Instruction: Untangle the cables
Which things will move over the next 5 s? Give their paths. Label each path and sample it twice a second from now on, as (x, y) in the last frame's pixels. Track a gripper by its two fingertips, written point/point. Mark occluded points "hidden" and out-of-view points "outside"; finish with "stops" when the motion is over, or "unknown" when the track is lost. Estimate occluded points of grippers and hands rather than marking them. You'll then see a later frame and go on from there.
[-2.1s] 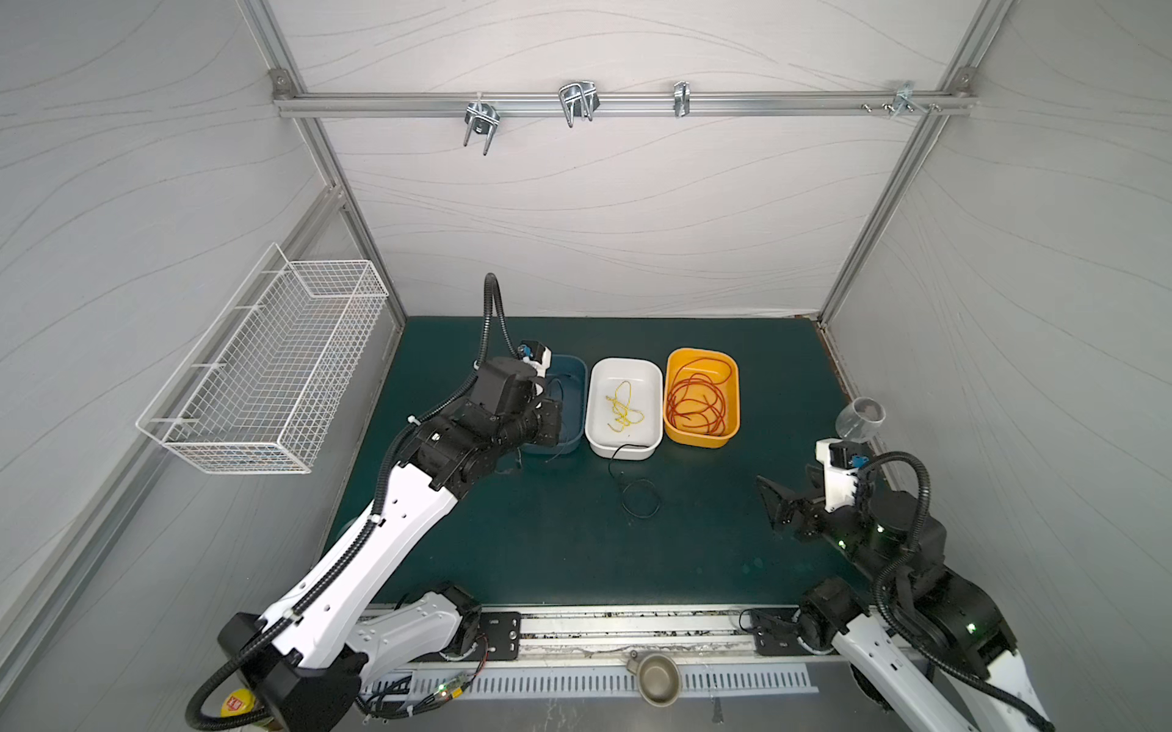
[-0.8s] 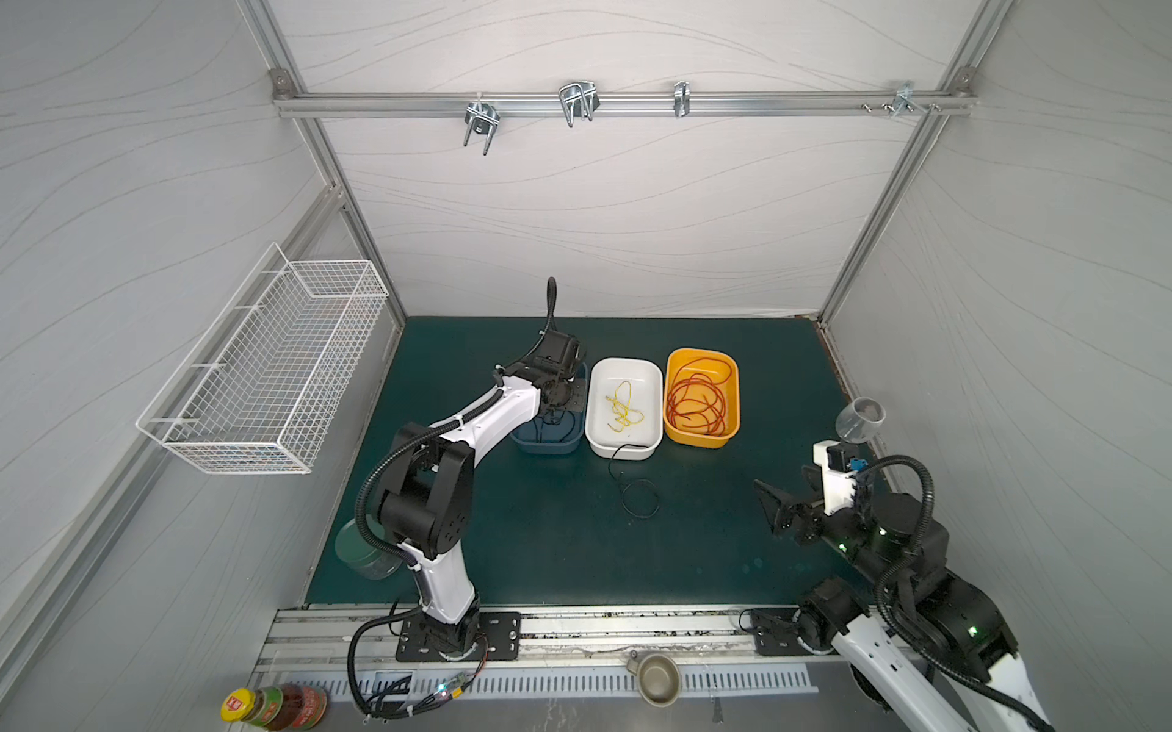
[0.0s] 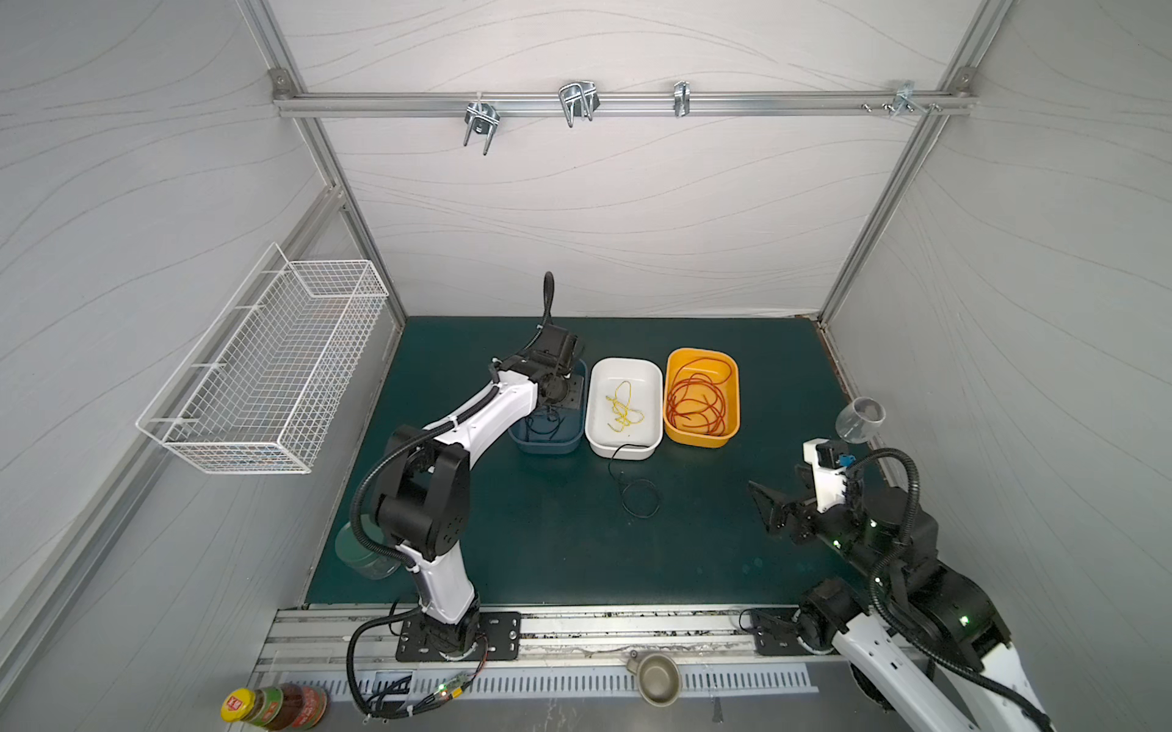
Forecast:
black cable: (634, 483) (634, 483) (634, 483) (634, 483) (634, 483) (633, 483) (627, 482) (623, 473) (621, 450) (612, 424) (578, 406)
left gripper: (571, 410)/(579, 401) (565, 395)/(568, 366) (539, 457)/(538, 423) (524, 485)/(523, 452) stops
right gripper: (765, 531)/(749, 483) (764, 517)/(747, 471) (715, 511)/(699, 476) (666, 510)/(661, 478) (650, 507)/(648, 482) (646, 506)/(645, 488) (637, 504)/(635, 495) (641, 500)/(639, 493) (639, 470)/(637, 463) (625, 428)/(623, 420) (590, 399)/(588, 392)

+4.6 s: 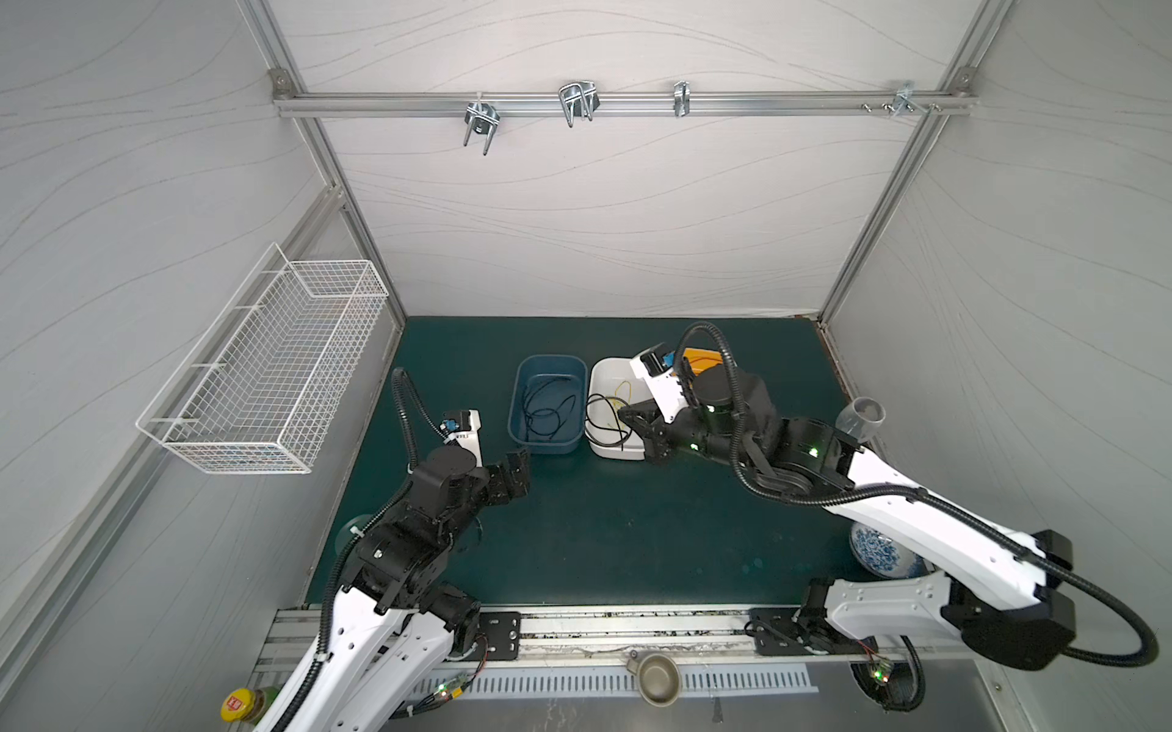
black cable: (610, 419) (570, 403) (546, 397) (547, 406) (549, 414) stops
left gripper: (527, 487)/(526, 456) (526, 487)/(524, 456) (526, 487)/(524, 456) (526, 487)/(524, 456) (526, 487)/(524, 456) (527, 487)/(526, 456) (527, 487)/(526, 456) (529, 487)/(527, 456) (525, 481)/(522, 451) (520, 473)/(515, 445) (520, 455)/(515, 431)
right gripper: (623, 419)/(621, 412) (581, 394)/(580, 387) (558, 382)/(556, 375) (563, 395)/(561, 387) (563, 410)/(560, 401) (561, 414)/(555, 400) (566, 402)/(556, 383) (611, 412)/(593, 380) (663, 439)/(649, 403) (714, 469)/(707, 431) (746, 469)/(747, 434)

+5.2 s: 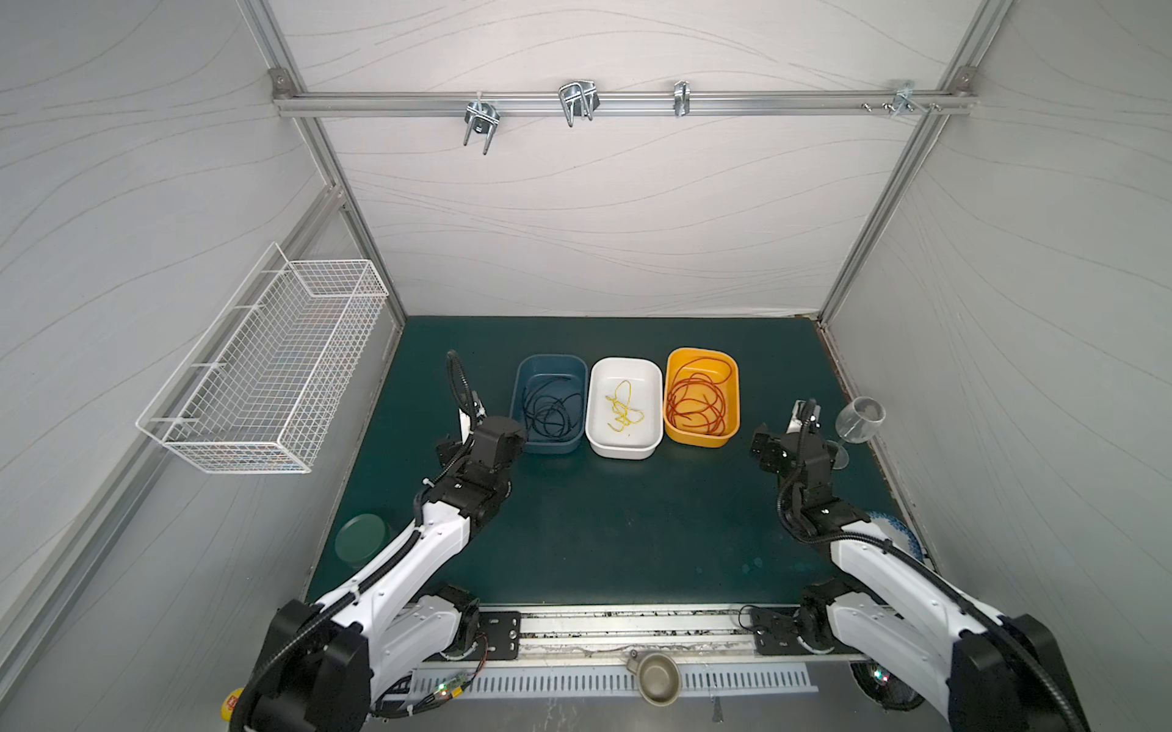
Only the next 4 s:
right gripper: (755, 461)/(758, 428) (765, 450)/(775, 423) (753, 447)/(760, 421) (744, 437)/(751, 414) stops

